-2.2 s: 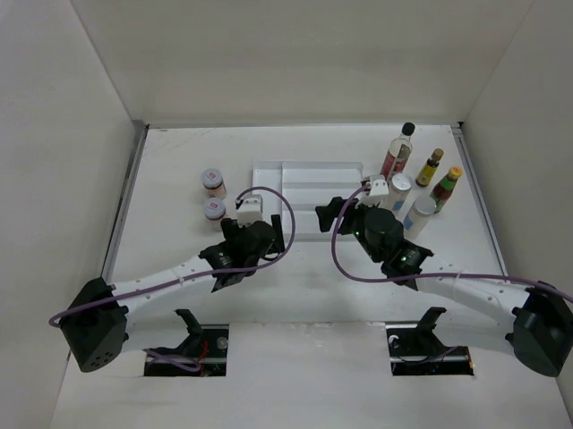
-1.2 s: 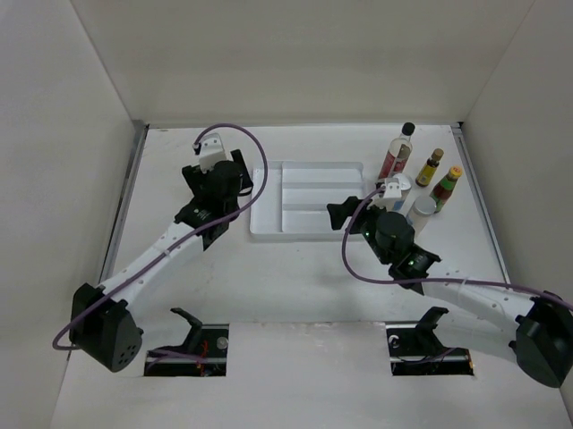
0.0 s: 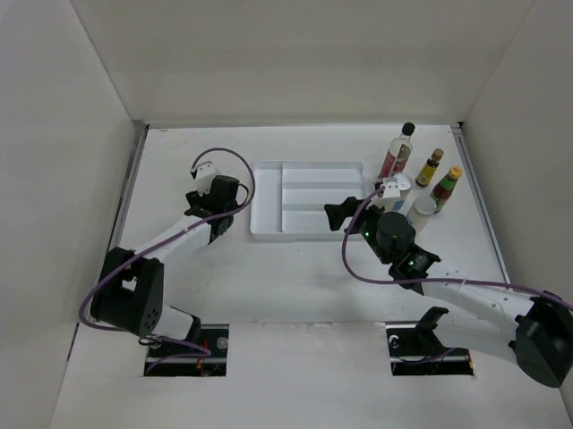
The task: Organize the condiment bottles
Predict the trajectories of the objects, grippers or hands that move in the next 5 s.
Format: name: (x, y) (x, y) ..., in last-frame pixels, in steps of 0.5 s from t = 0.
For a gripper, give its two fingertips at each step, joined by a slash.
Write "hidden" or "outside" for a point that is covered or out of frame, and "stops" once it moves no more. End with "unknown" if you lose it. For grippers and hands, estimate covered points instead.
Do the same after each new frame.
spice jar with grey lid: hidden (214, 184) (214, 184) hidden hidden hidden hidden hidden hidden (266, 193) (266, 193)
robot's left gripper: (206, 211)/(225, 204) (249, 155)/(269, 149) (256, 168)/(275, 164) (230, 152)/(258, 142) (200, 182)/(225, 169) (203, 191)/(220, 182) (247, 184)/(267, 179) (258, 190)/(277, 188) (255, 181)/(286, 176) (214, 231)/(239, 221) (207, 238)/(229, 225)
robot's right gripper: (326, 204)/(348, 202) (330, 203)/(352, 201) (331, 203)/(353, 201) (330, 202)/(353, 201) (328, 204)/(352, 203) (327, 207)/(350, 205) (329, 202)/(352, 201) (330, 204)/(352, 202) (343, 200)/(347, 199) (394, 181)/(423, 192) (414, 192)/(444, 206)

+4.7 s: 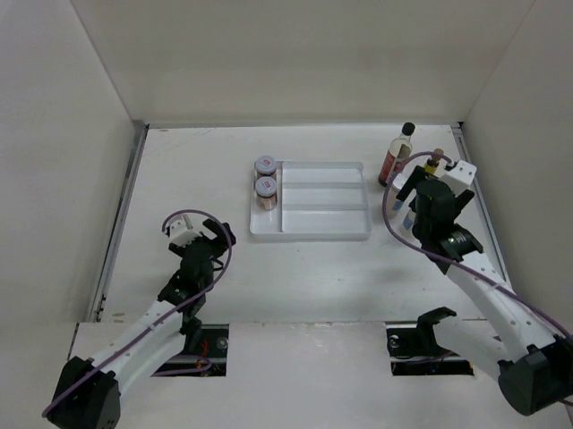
white shaker with blue label: (418, 217) (418, 217) (400, 207) (293, 198) (266, 210) stops
tall clear bottle with red label: (397, 156) (397, 156) (397, 156) (397, 156) (397, 156) (397, 156) (397, 156) (397, 156) (369, 142) (331, 137) (313, 145)
robot's left gripper: (202, 237)/(226, 223) (209, 237)/(231, 224) (209, 237)/(231, 224) (203, 240)/(223, 225) (204, 240)/(224, 225) (204, 240)/(224, 225) (205, 239)/(225, 223) (212, 241)/(233, 227) stops
robot's right gripper: (412, 183)/(443, 198) (409, 195)/(435, 206) (392, 197)/(414, 203) (271, 187)/(291, 182) (254, 202)/(274, 195) (303, 150)/(334, 148) (394, 128)/(424, 136) (401, 128)/(411, 130) (389, 108)/(400, 109) (315, 97)/(327, 96) (300, 116)/(311, 116)

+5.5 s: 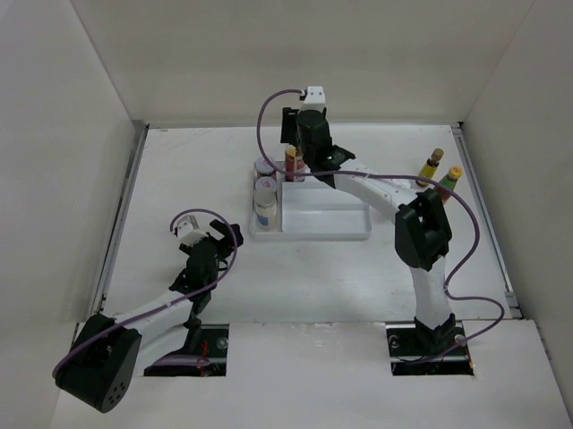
white shaker with blue label: (396, 195) hidden (396, 195) (374, 185) (349, 173) (324, 161) stops
green-labelled sauce bottle with yellow cap: (442, 190) (442, 190) (442, 190) (442, 190) (442, 190) (442, 190) (442, 190) (442, 190) (442, 190) (411, 178) (355, 152)
robot's right gripper: (286, 124)/(306, 123) (342, 129)/(374, 133) (388, 171)/(417, 180) (390, 172)/(409, 178) (335, 125)/(355, 128) (318, 148)/(337, 149) (361, 136)/(391, 143) (444, 157)/(472, 175) (450, 170)/(460, 176) (412, 151)/(425, 155) (352, 133)/(363, 135)

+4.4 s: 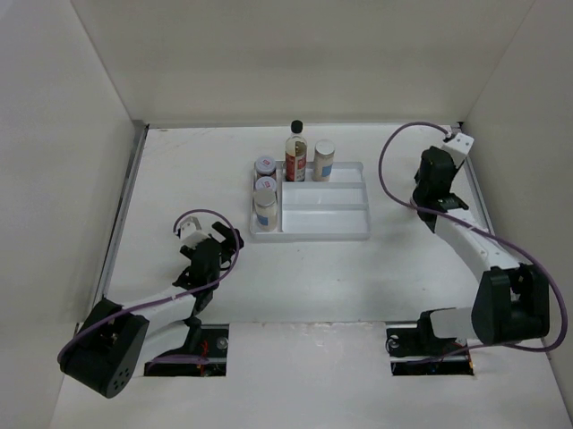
green-labelled sauce bottle with yellow cap: (427, 187) (359, 149) (340, 159) stops
small yellow-labelled bottle: hidden (429, 168) (429, 168) (429, 168) (429, 168) (426, 167) (412, 160) (397, 153) (375, 156) (361, 163) (356, 164)
robot's right gripper: (431, 165)/(443, 171) (363, 130)/(374, 132) (339, 141)/(350, 142) (336, 133)/(361, 137) (430, 131)/(450, 143) (430, 155)/(447, 163) (435, 152)/(443, 155) (412, 140)/(421, 144) (365, 138)/(375, 140) (355, 146)/(368, 148) (376, 149)/(403, 159)

